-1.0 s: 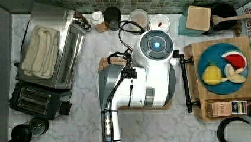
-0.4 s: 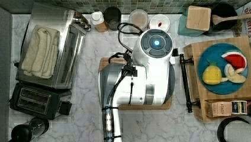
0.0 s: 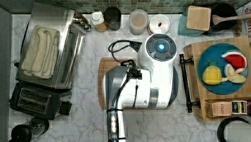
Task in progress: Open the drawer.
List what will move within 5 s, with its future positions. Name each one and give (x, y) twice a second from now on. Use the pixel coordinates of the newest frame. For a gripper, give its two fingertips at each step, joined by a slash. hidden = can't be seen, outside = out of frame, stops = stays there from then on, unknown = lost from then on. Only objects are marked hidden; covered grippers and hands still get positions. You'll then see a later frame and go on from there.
gripper: (154, 74)/(134, 72) (174, 74)/(154, 75) (190, 77)/(172, 80) (192, 84)/(173, 87) (192, 78)/(174, 82) (192, 76)/(174, 81) (194, 79)/(177, 82) (193, 83)/(177, 85) (190, 83)/(174, 84) (190, 82)/(173, 83) (189, 81)/(173, 81)

